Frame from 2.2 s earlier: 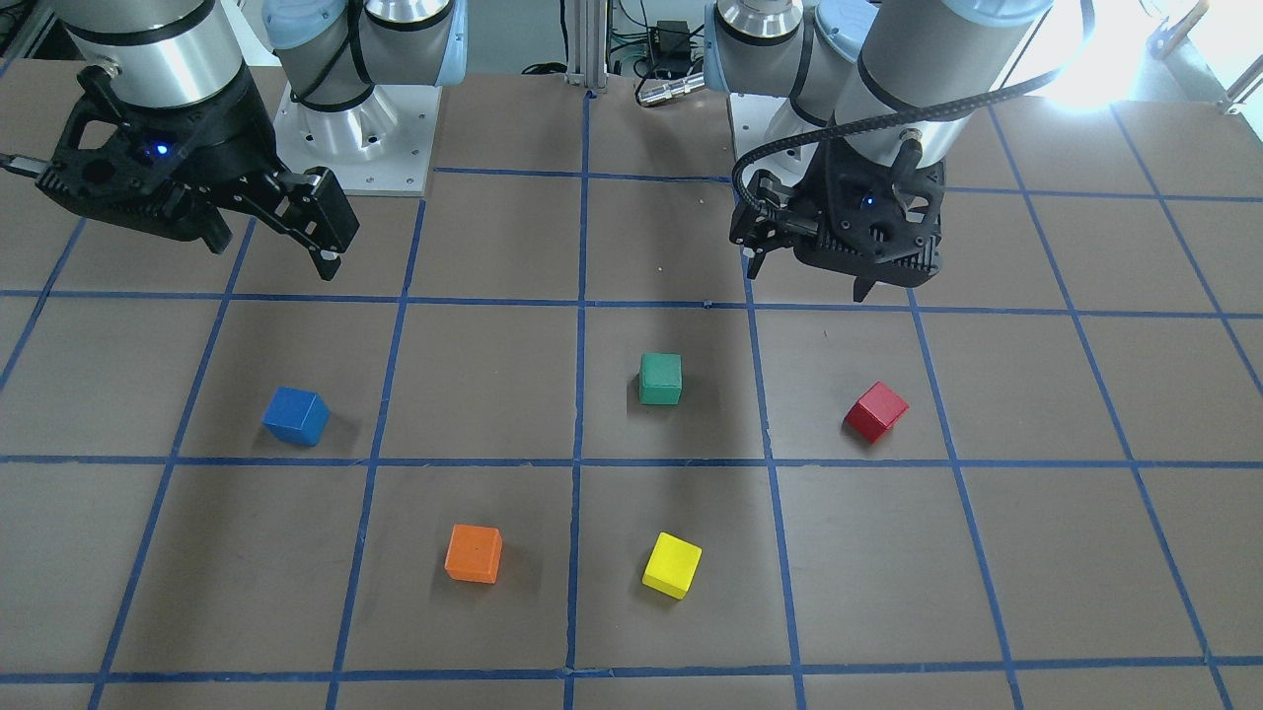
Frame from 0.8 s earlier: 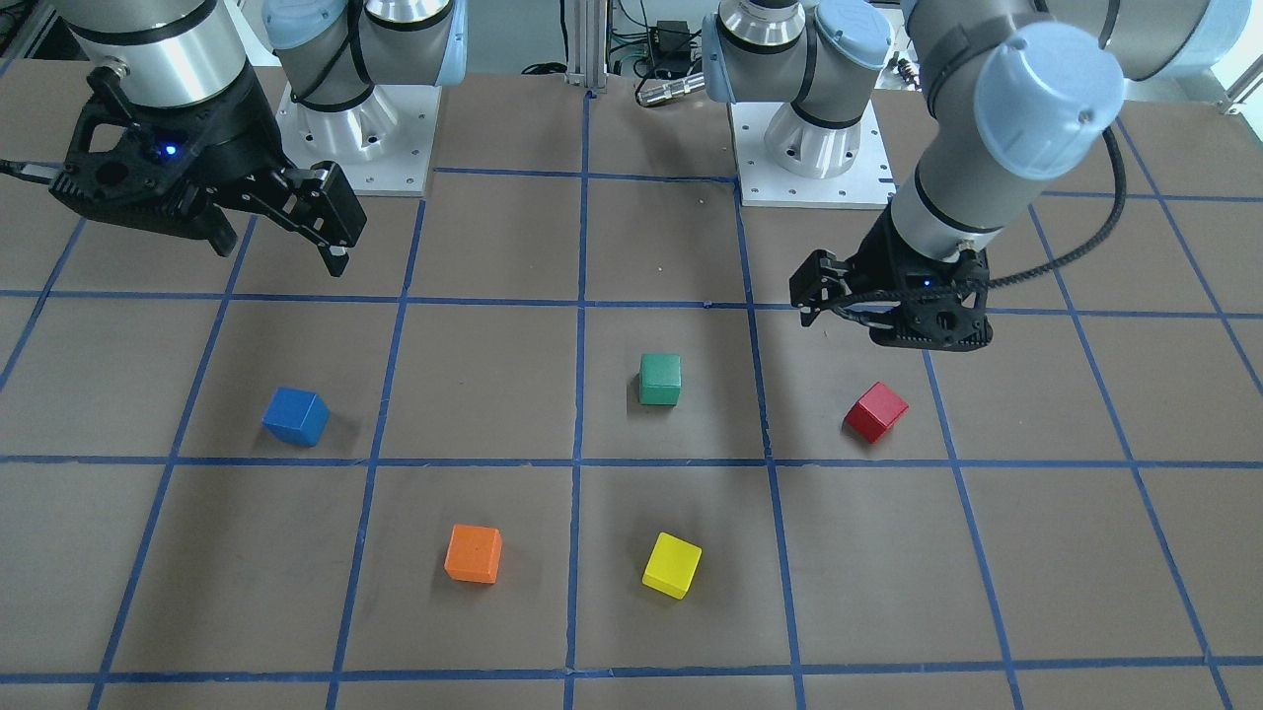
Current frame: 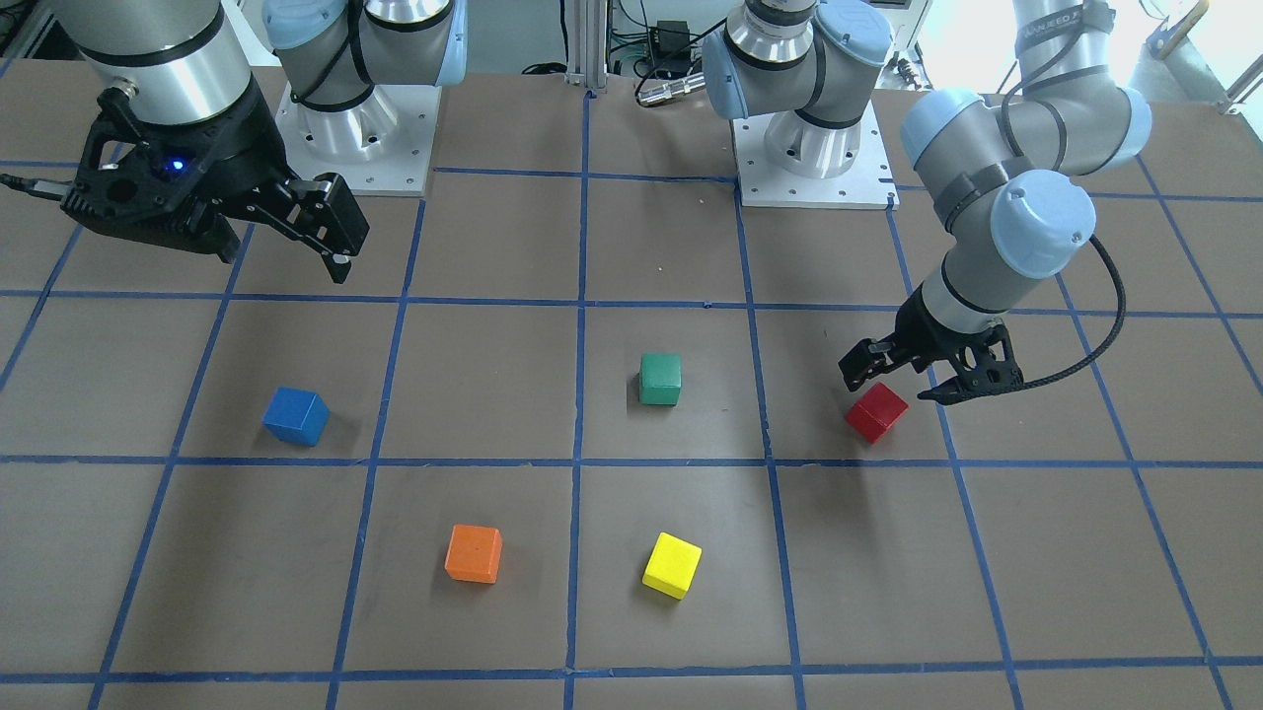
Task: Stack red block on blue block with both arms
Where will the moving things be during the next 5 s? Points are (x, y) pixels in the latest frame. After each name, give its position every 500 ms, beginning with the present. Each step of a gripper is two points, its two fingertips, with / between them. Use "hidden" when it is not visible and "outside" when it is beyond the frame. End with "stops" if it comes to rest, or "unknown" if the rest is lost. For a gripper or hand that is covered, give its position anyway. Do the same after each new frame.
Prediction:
red block: (876, 410) (878, 411) (879, 412) (837, 413) (691, 415) (585, 415) (553, 412) stops
robot's left gripper: (910, 366)/(850, 384) (912, 384)/(856, 406) (899, 400)/(853, 418) (895, 410)/(858, 420) (762, 436)/(715, 435) (587, 400)/(542, 397) (576, 409)/(535, 408) (577, 415)/(533, 414) (642, 402)/(565, 401) (776, 358)/(690, 357) (867, 301)/(779, 294)
robot's right gripper: (340, 274)/(239, 255) (336, 276)/(234, 256) (336, 276)/(233, 257) (334, 276)/(232, 257) (332, 274)/(229, 255) (329, 270)/(226, 252) (330, 271)/(227, 252) (332, 270)/(228, 251) (347, 273)/(246, 254) (435, 308)/(344, 289) (557, 374)/(481, 356)

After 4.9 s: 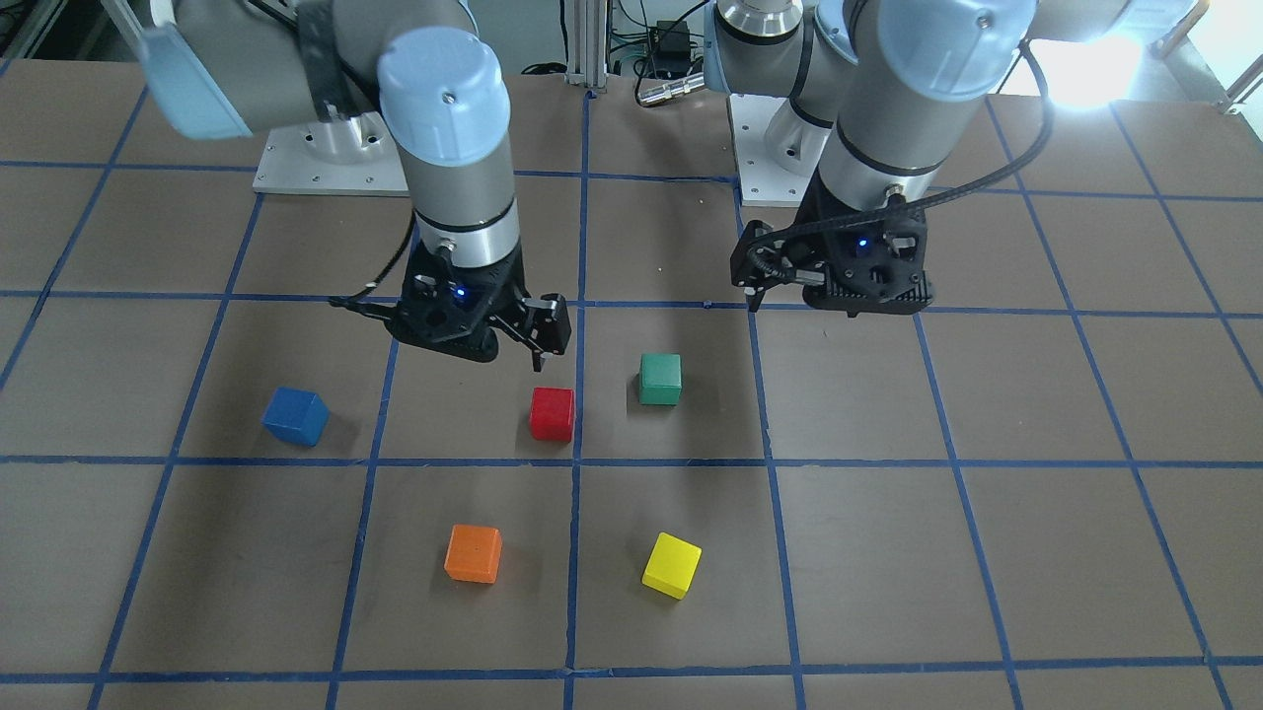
red block: (553, 412) (553, 412) (543, 411) (457, 399) (371, 388) (304, 381) (269, 383) (274, 386) (278, 389) (276, 394) (275, 399)
robot's left gripper: (846, 311)/(757, 307) (895, 284)/(807, 274) (893, 283)/(807, 273) (891, 285)/(805, 274) (885, 287)/(800, 277) (884, 290)/(798, 280) (891, 291)/(805, 282) stops
robot's right gripper: (534, 362)/(453, 342) (577, 400)/(506, 385) (573, 411)/(509, 397) (549, 421)/(508, 413) (435, 409)/(391, 400) (320, 374)/(274, 366) (292, 382)/(247, 375) (290, 389)/(246, 383) (299, 387)/(257, 381) (295, 399)/(253, 392) (295, 400)/(253, 393)

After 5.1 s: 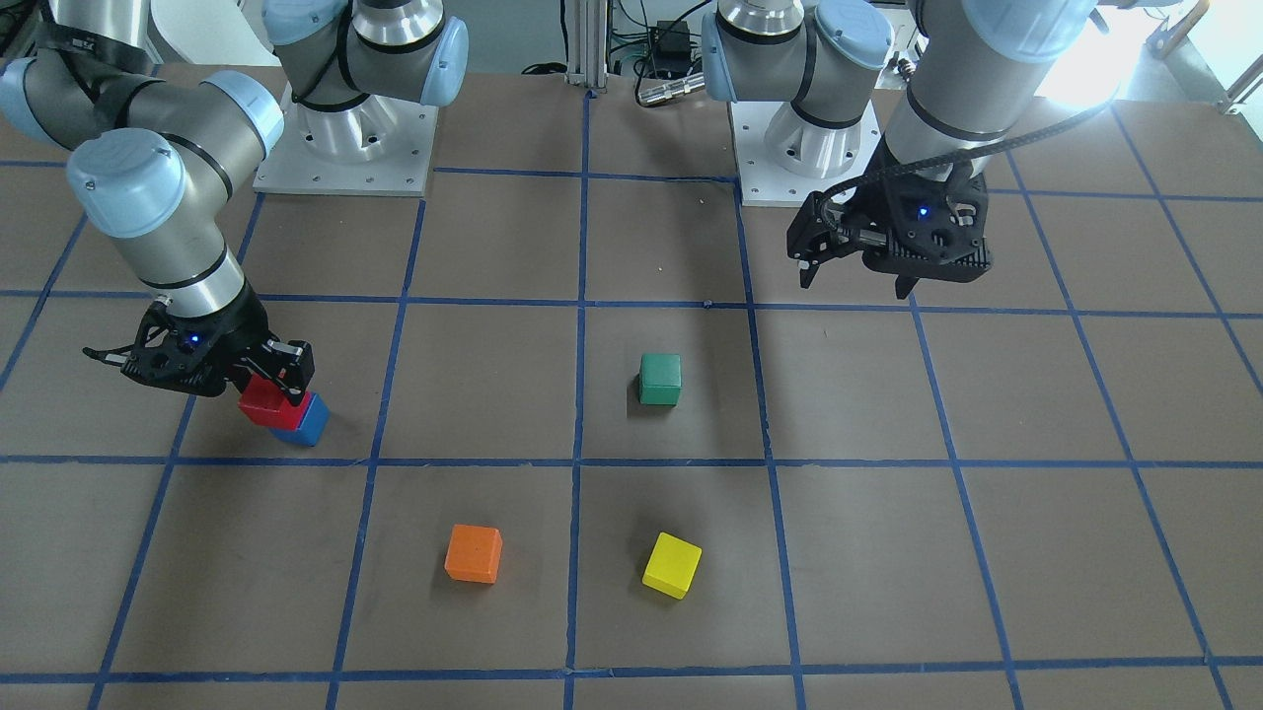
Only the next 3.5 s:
robot's right gripper: (295, 400)/(253, 393) (301, 401)/(240, 390) (271, 360)/(190, 346) (311, 253)/(219, 239) (310, 250)/(210, 235) (310, 263)/(212, 243) stops

